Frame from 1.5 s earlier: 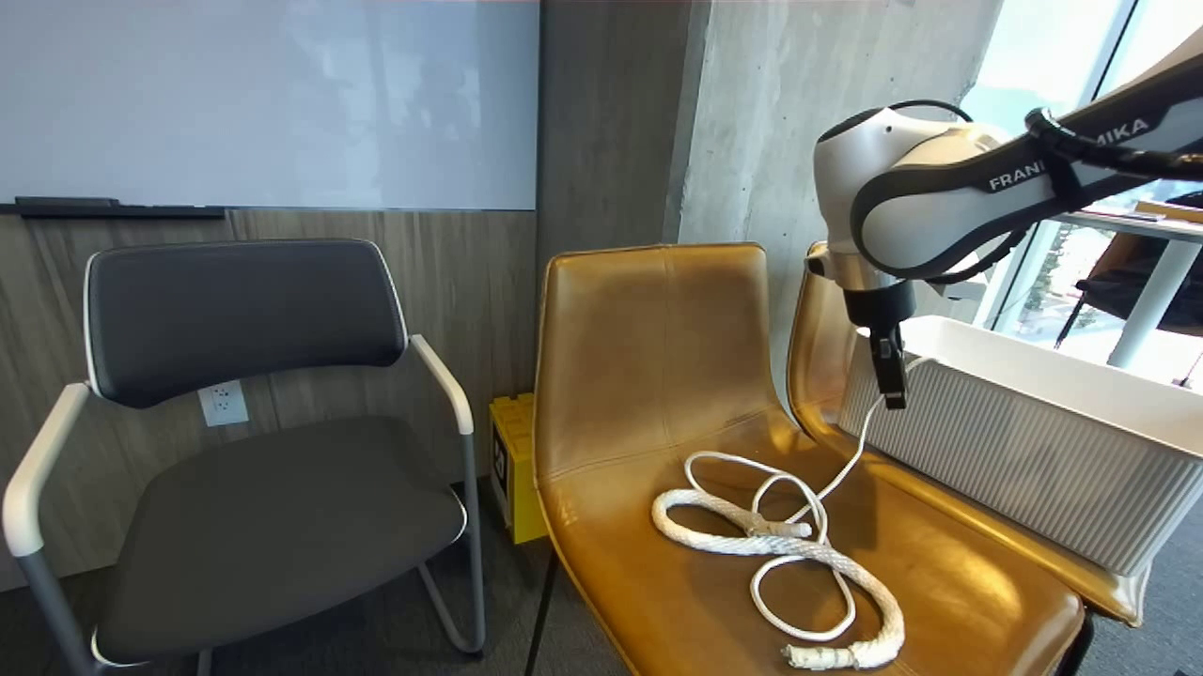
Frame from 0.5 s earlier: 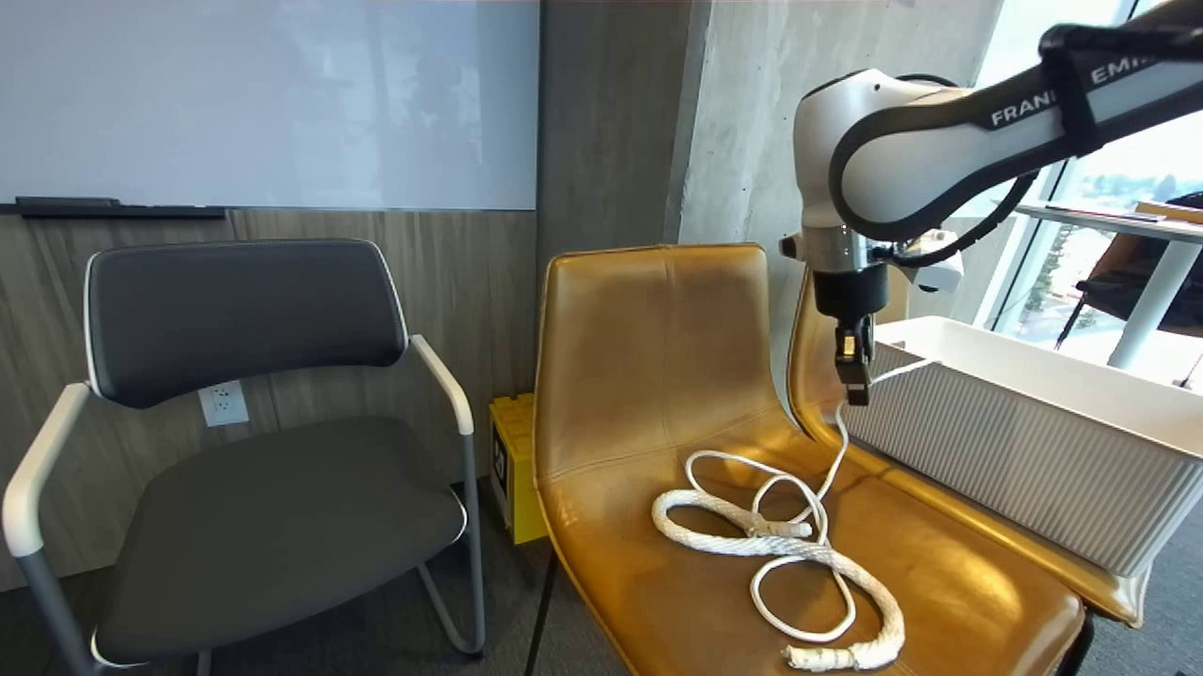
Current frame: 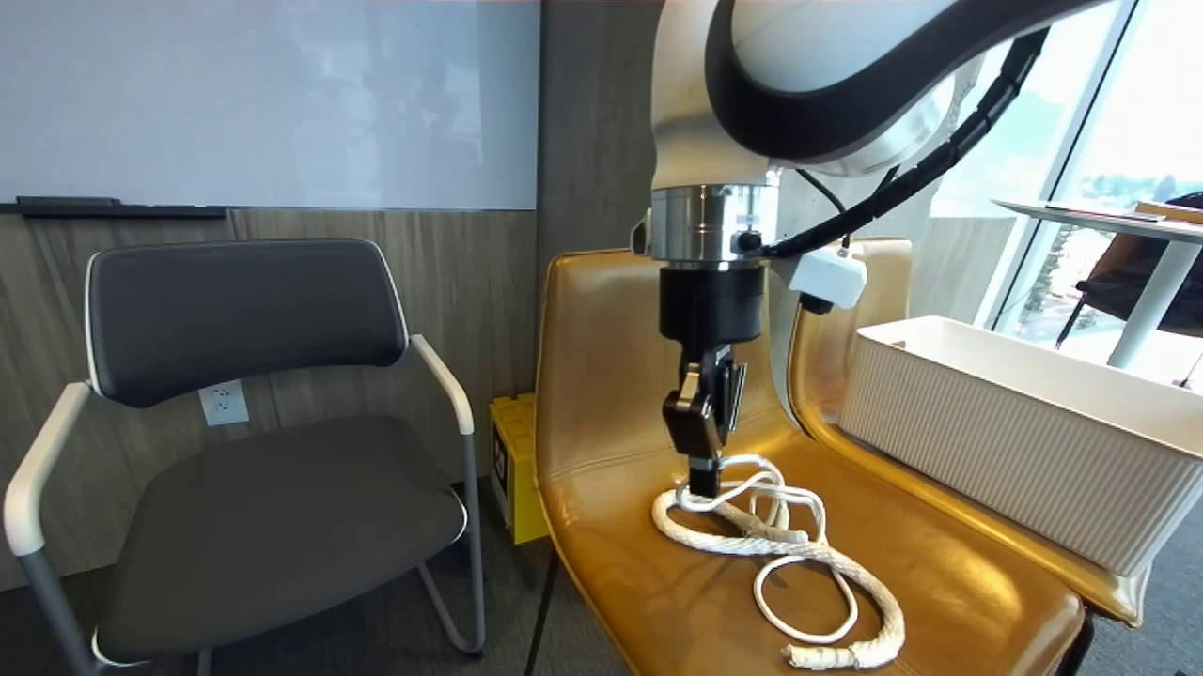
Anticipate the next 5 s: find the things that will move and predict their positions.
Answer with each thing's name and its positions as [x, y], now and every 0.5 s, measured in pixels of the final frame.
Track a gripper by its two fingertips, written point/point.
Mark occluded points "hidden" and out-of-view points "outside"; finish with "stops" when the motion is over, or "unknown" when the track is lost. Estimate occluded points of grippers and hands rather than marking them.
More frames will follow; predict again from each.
gripper: [709, 488]/[708, 490] [682, 515]/[680, 517] [728, 481]/[727, 483] [723, 468]/[701, 492] [863, 338]/[830, 361] [1023, 292]/[989, 306] [1062, 290]/[1028, 302] [1056, 300]/[1021, 313] [1021, 322]/[992, 338] [996, 328]/[988, 346] [956, 349]/[959, 366]

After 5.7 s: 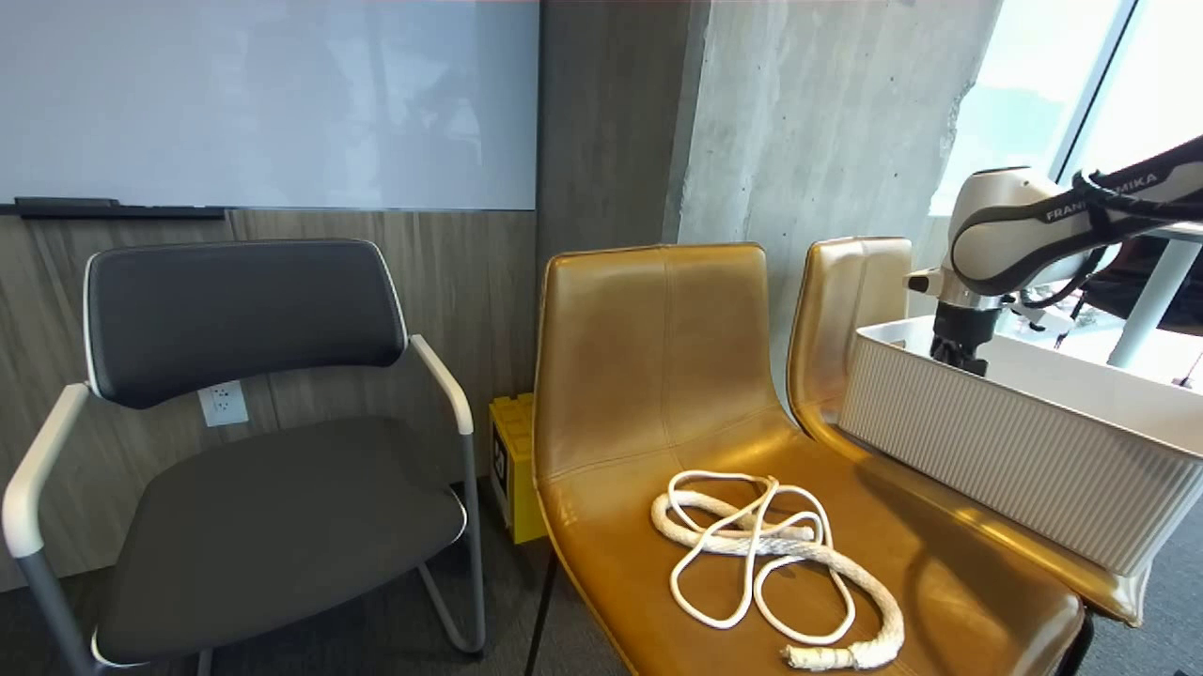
thick braided white rope: hidden hidden hidden hidden hidden hidden [927, 330] [850, 302] [734, 371] [715, 399] [712, 419]
thin frayed white rope: hidden hidden hidden hidden hidden hidden [880, 302] [806, 316] [712, 370] [696, 398] [692, 423]
gripper: [939, 388]/[955, 416] [948, 403]/[967, 434] [949, 417]/[964, 442] [950, 423]/[954, 431] [944, 420]/[946, 426] [940, 365]/[942, 370] [915, 288]/[915, 293] [826, 250]/[826, 255] [732, 276]/[729, 283] [689, 371]/[684, 380] [730, 392]/[724, 400]

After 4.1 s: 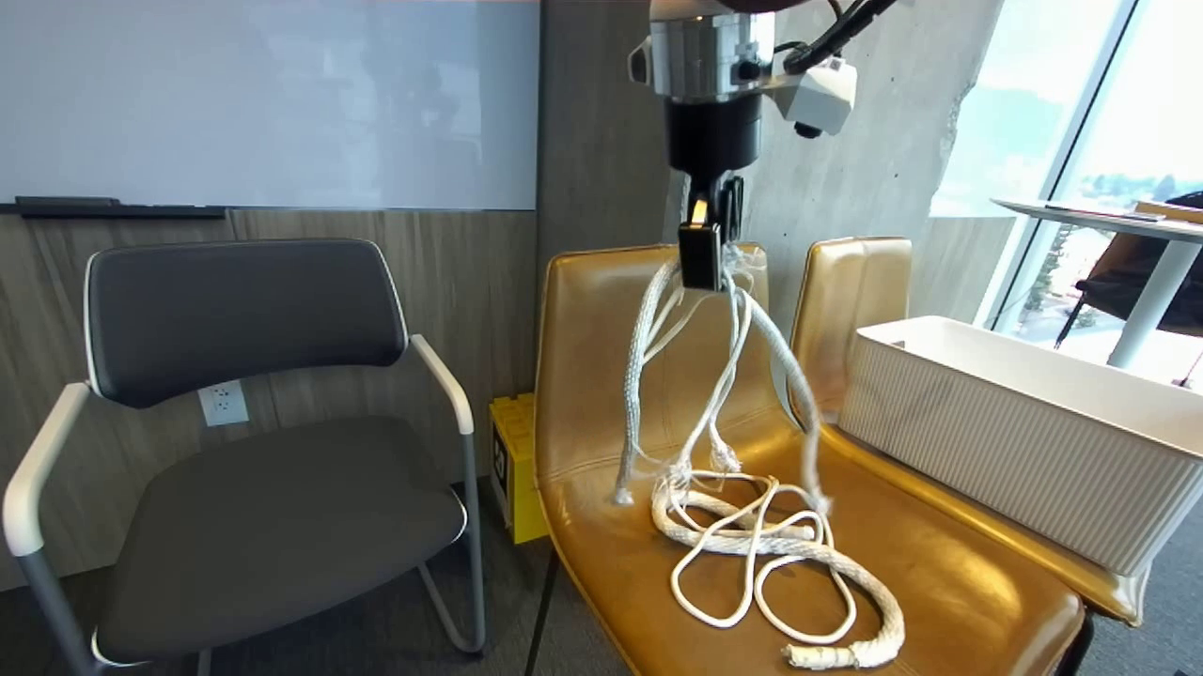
thick braided white rope: [718, 381] [715, 401] [711, 421] [717, 439] [757, 444] [795, 452] [818, 526] stops
thin frayed white rope: [699, 377] [695, 402] [691, 426] [700, 446] [759, 452] [814, 467] [810, 560] stops
gripper: [720, 287]/[717, 294] [693, 381]/[688, 390] [731, 390]/[725, 397] [729, 370]/[721, 376] [783, 360]/[775, 366] [849, 377]/[840, 386] [889, 360]/[853, 388] [966, 295]/[920, 324] [1023, 292]/[998, 317] stops

